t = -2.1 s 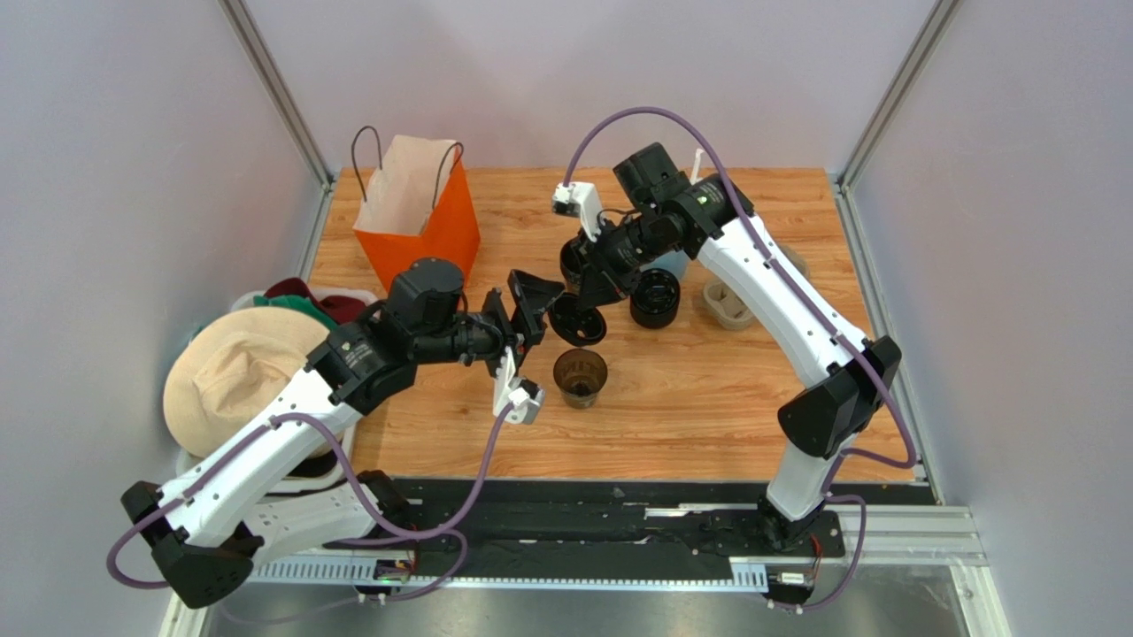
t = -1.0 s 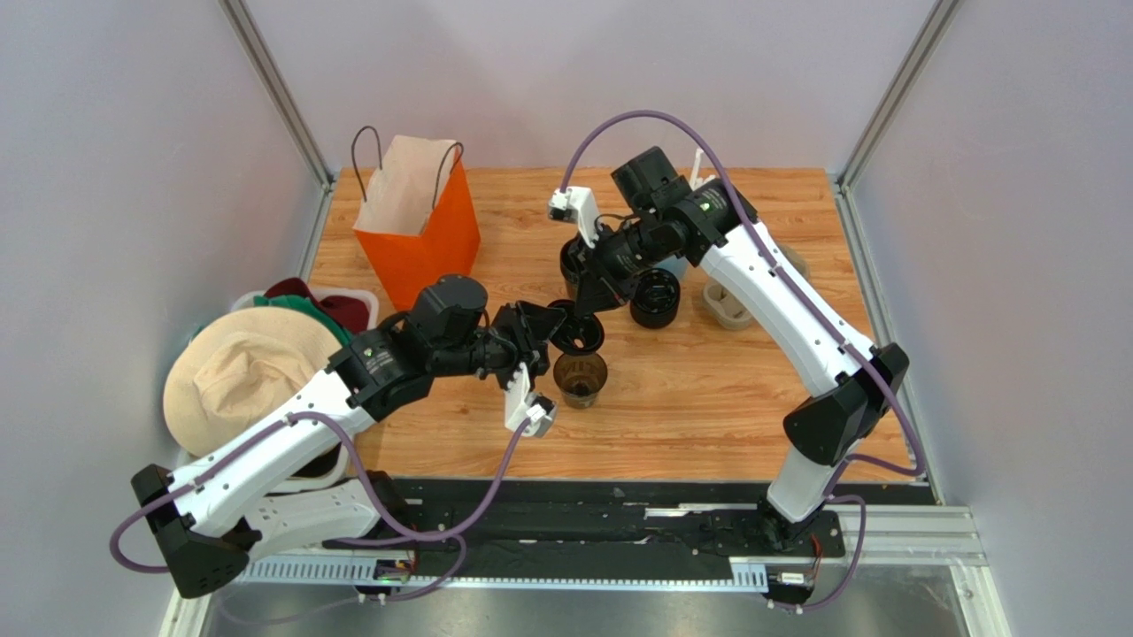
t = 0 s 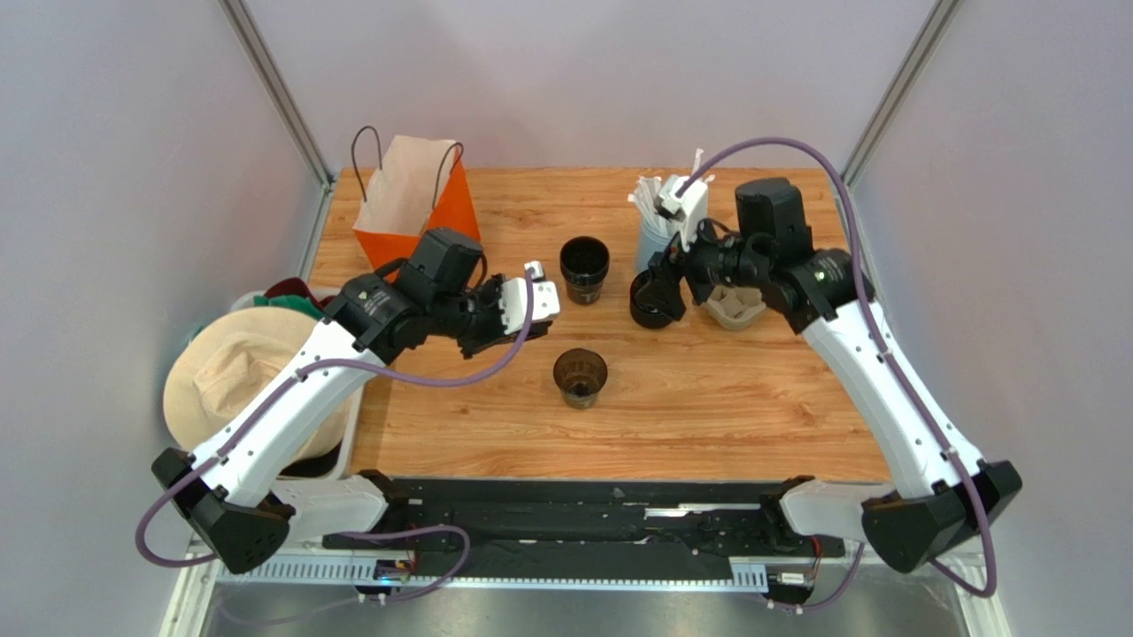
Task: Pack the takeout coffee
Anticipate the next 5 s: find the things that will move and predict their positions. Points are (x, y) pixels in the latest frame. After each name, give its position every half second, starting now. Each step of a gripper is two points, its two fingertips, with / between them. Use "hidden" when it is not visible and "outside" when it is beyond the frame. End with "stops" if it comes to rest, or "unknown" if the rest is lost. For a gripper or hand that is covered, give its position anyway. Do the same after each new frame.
black cup lid: hidden (584, 327) (579, 317) (576, 310) (576, 311) (573, 311) (573, 312) (580, 323) (590, 339) (595, 350) (589, 355)
robot's left gripper: (510, 328)/(513, 340) (569, 334)/(573, 340) (565, 319)/(569, 323) (567, 315)/(571, 319) (568, 318)/(573, 321) (567, 315)/(572, 318) (564, 314)/(569, 318) (534, 294)/(557, 319) (484, 270)/(518, 304) (473, 273)/(507, 311) (484, 287)/(506, 319)
robot's right gripper: (637, 297)/(660, 262) (608, 301)/(623, 272) (597, 297)/(610, 271) (585, 306)/(593, 285) (591, 295)/(598, 279) (587, 290)/(590, 283) (586, 289)/(586, 289) (595, 303)/(595, 303) (604, 316)/(604, 316) (607, 335)/(607, 335) (593, 333)/(593, 333)

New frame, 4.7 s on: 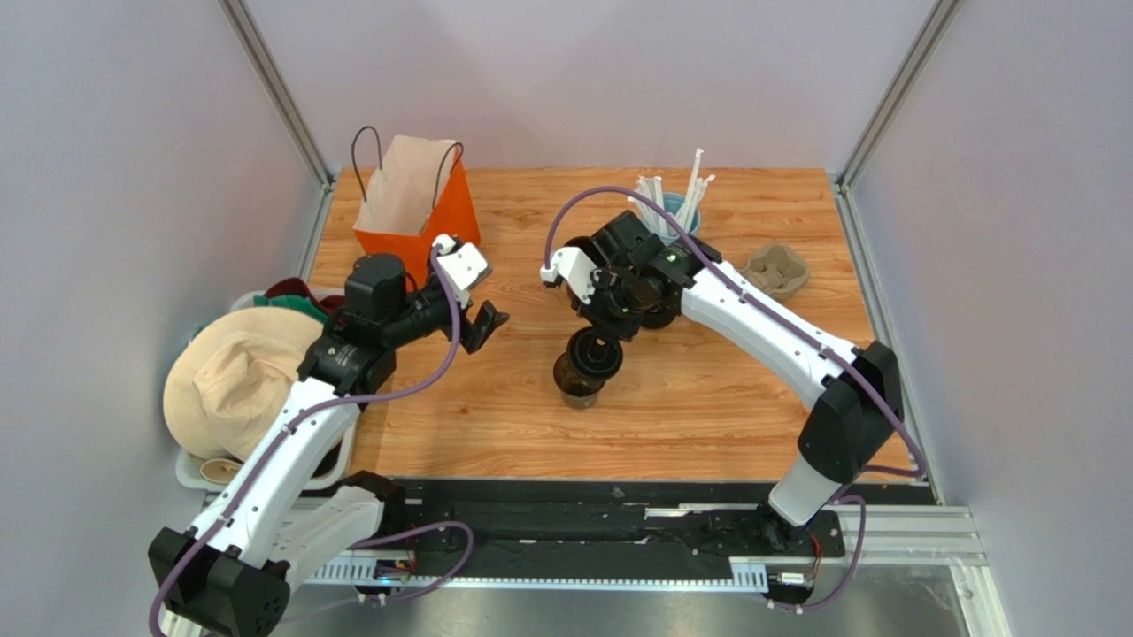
black cup lid: (595, 352) (584, 357) (581, 373) (581, 368) (581, 371) (579, 369) (579, 368) (579, 369) (579, 375) stops
robot's right gripper: (602, 336)/(602, 336) (590, 340)/(590, 339) (587, 357)/(587, 356) (587, 350)/(587, 350) (587, 354)/(587, 353) (583, 351)/(583, 350) (583, 351)/(583, 350) (583, 353)/(584, 350) (582, 359)/(585, 347) (579, 361)/(583, 339) (584, 349)/(595, 310)

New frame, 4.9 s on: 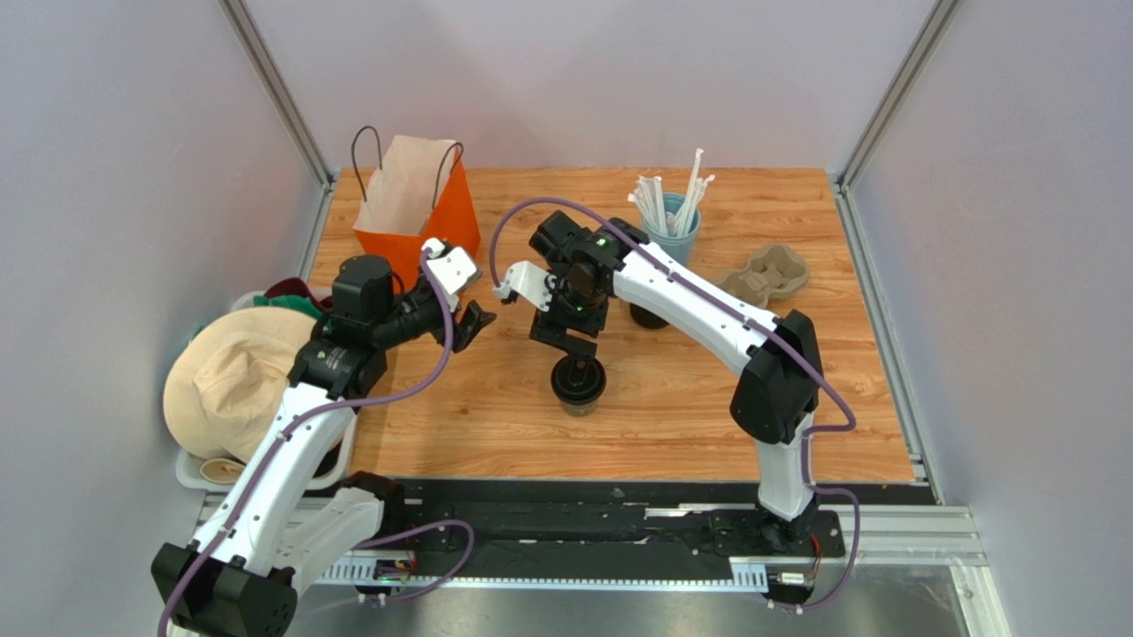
dark translucent coffee cup: (577, 386) (577, 386) (577, 386) (577, 386) (577, 386) (577, 386) (579, 385) (577, 381) (577, 402) (576, 414) (574, 412)
robot's left gripper: (470, 283)/(494, 314) (497, 298)/(517, 336) (544, 325)/(558, 351) (555, 350)/(570, 370) (559, 359)/(576, 379) (560, 357)/(580, 376) (563, 352)/(583, 369) (560, 340)/(580, 355) (556, 345)/(576, 360) (554, 335)/(574, 353) (524, 323)/(543, 344)
robot's right gripper: (580, 356)/(588, 321) (628, 347)/(650, 311) (645, 374)/(668, 343) (648, 375)/(671, 344) (649, 374)/(671, 344) (649, 372)/(670, 343) (649, 372)/(670, 343) (644, 375)/(664, 346) (643, 376)/(663, 348) (640, 380)/(659, 351) (613, 381)/(625, 355)

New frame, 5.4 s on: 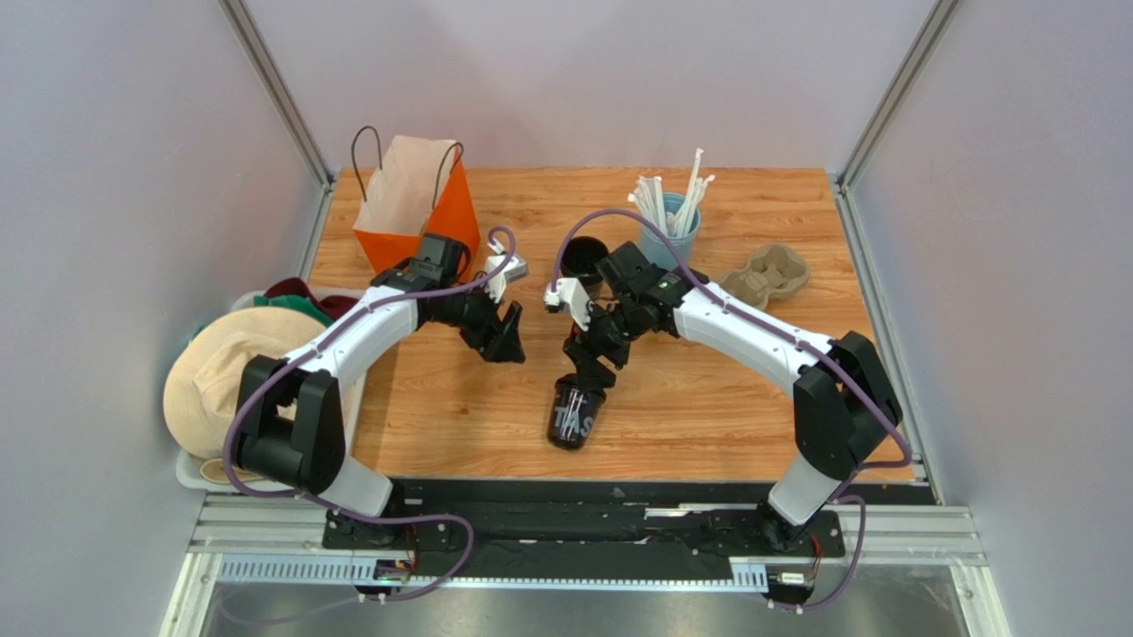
dark translucent coffee cup: (575, 412) (577, 412) (548, 393) (542, 383) (538, 377) (538, 377) (544, 384) (548, 389) (550, 389) (558, 379) (572, 351)
black cup lid: (581, 387) (584, 387) (571, 381) (567, 372) (561, 367) (560, 367) (565, 376) (569, 381) (571, 382) (578, 372) (591, 342)
robot's left gripper: (505, 339)/(523, 358) (492, 326)/(511, 343) (493, 325)/(512, 343) (495, 333)/(512, 354) (508, 349)/(522, 374) (501, 359)/(518, 389) (518, 380)/(531, 411) (520, 388)/(530, 412) (523, 388)/(532, 412) (528, 384)/(536, 407) (549, 350)/(555, 376)
robot's right gripper: (579, 389)/(586, 361) (576, 394)/(581, 368) (580, 393)/(582, 383) (581, 393)/(587, 370) (563, 366)/(572, 351) (561, 362)/(572, 351) (557, 362)/(568, 353) (558, 372)/(569, 364) (570, 372)/(582, 366) (580, 372)/(590, 366) (620, 316)/(625, 316)

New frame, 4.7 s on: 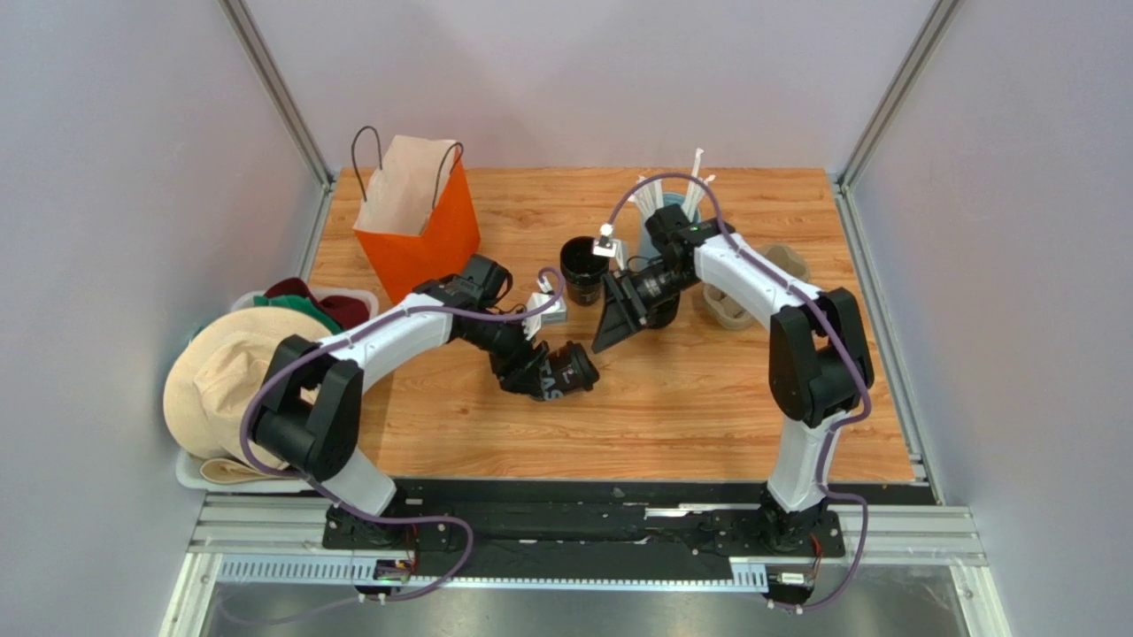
dark translucent coffee cup: (563, 372) (579, 337) (586, 303) (584, 299) (582, 303) (582, 306) (577, 309) (577, 312) (579, 318) (584, 329) (588, 336)
black cup lid: (582, 364) (598, 326) (600, 294) (600, 291) (599, 294) (601, 298) (595, 303) (592, 307) (595, 315) (597, 324) (597, 331)
robot's left gripper: (536, 371)/(543, 396) (555, 336)/(562, 363) (559, 303)/(569, 333) (558, 300)/(570, 330) (557, 298)/(569, 330) (560, 298)/(572, 332) (556, 301)/(569, 335) (557, 305)/(570, 338) (565, 314)/(576, 348) (571, 324)/(582, 362) (578, 332)/(588, 373)
robot's right gripper: (594, 349)/(603, 345) (622, 315)/(623, 316) (624, 310)/(621, 316) (625, 308)/(622, 318) (625, 293)/(623, 306) (616, 298)/(615, 307) (606, 306)/(605, 311) (604, 309)/(603, 313) (604, 313)/(604, 319) (605, 321)/(606, 327) (604, 328)/(605, 334)

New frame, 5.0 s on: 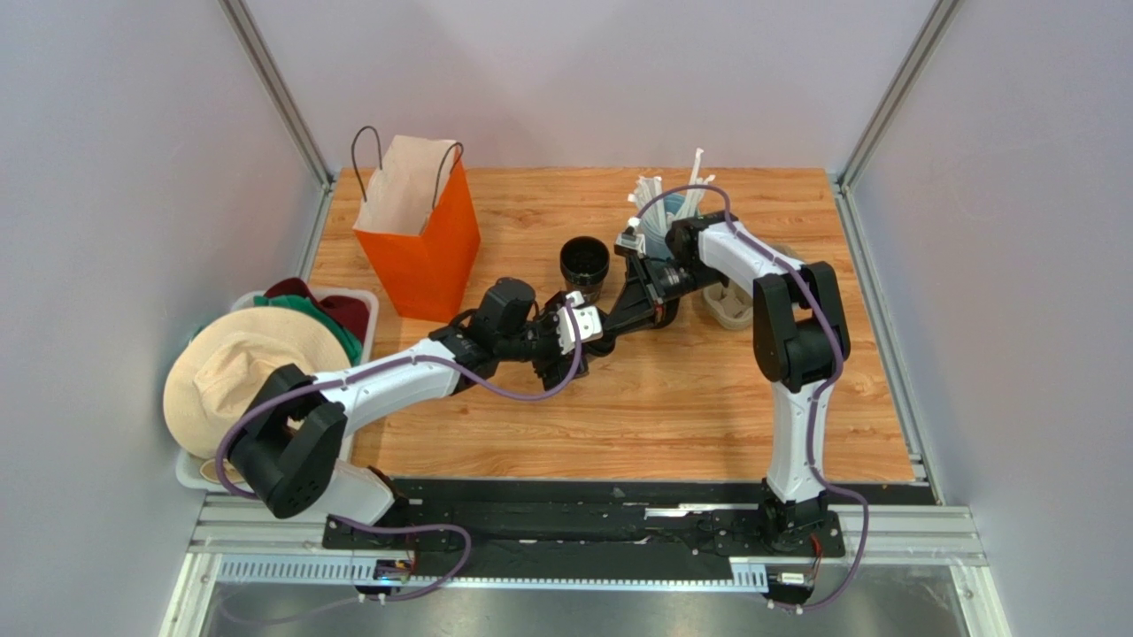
dark translucent coffee cup: (588, 336) (588, 336) (592, 336) (601, 338) (607, 350) (606, 362) stops
black cup lid: (597, 331) (597, 329) (600, 329) (607, 333) (609, 343) (606, 355) stops
robot's left gripper: (578, 332)/(588, 373) (578, 329)/(589, 371) (577, 327)/(589, 370) (577, 326)/(588, 372) (546, 321)/(561, 367) (555, 301)/(572, 342) (571, 324)/(589, 352) (578, 334)/(597, 353) (585, 343)/(597, 353) (589, 348)/(597, 354) (591, 350)/(599, 355)
robot's right gripper: (604, 328)/(605, 334) (606, 326)/(606, 331) (610, 328)/(611, 333) (619, 330)/(624, 333) (627, 338)/(635, 340) (620, 352)/(628, 352) stops

